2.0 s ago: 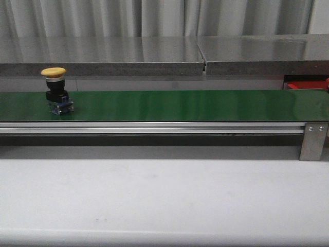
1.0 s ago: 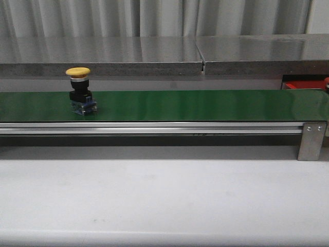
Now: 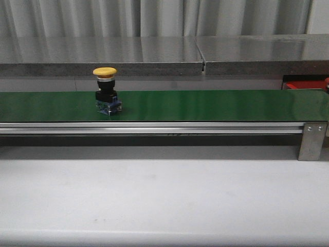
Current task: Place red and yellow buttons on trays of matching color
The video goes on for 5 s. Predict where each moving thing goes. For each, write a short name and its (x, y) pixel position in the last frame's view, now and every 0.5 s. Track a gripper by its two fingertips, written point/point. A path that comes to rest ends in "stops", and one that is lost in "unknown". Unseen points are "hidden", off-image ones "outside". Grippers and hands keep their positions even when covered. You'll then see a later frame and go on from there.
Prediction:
yellow push button: (107, 91) (119, 91) (131, 91) (142, 91) (154, 91) (166, 91) (178, 91) (180, 75) (267, 47) hidden hidden
red push button: hidden hidden hidden hidden (1, 93) (8, 92) (19, 92) (29, 92) (41, 92) (53, 92) (66, 92)
robot's right gripper: outside outside outside outside outside (186, 51)/(213, 49) (168, 75)/(190, 73) (170, 64)/(186, 63) (247, 27)/(266, 29) outside outside

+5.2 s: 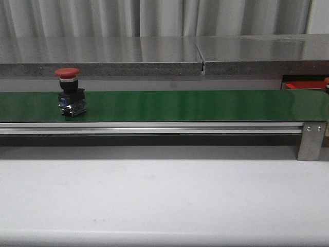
red push button: (71, 92) (83, 92) (95, 92) (107, 92) (119, 92) (128, 91) (136, 91) (144, 90) (194, 40) (286, 21) hidden
robot's right gripper: outside outside outside (316, 22)/outside (236, 4)/(267, 12) (164, 46)/(191, 49) (133, 79)/(160, 78) (138, 84)/(153, 83) (185, 27)/(200, 29) (299, 14)/(315, 17) outside

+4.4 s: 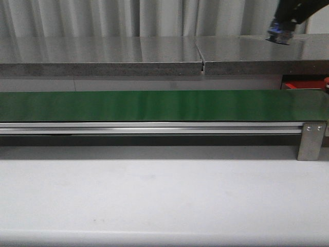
robot's right gripper: (279, 14)/(294, 17) outside outside outside outside outside outside outside outside outside outside

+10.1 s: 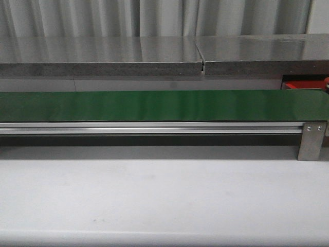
yellow push button: hidden hidden hidden hidden hidden (2, 91) (10, 90) (19, 90) (29, 90) (40, 90) (51, 90)

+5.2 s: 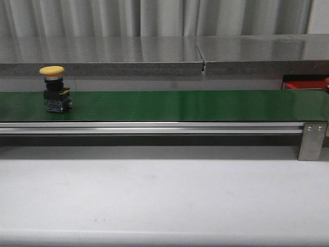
yellow push button: (56, 90) (67, 90) (79, 90) (90, 90) (102, 90) (113, 90) (124, 90) (134, 89) (140, 86) (170, 68) (210, 44)
red push button: hidden hidden hidden hidden hidden (9, 90) (19, 90) (29, 90) (41, 90) (52, 90) (58, 90)
robot's right gripper: outside outside outside outside outside outside (170, 40)/(199, 39) (133, 67)/(159, 63) (131, 71)/(147, 68) (139, 42)/(157, 41) (262, 9)/(281, 10)

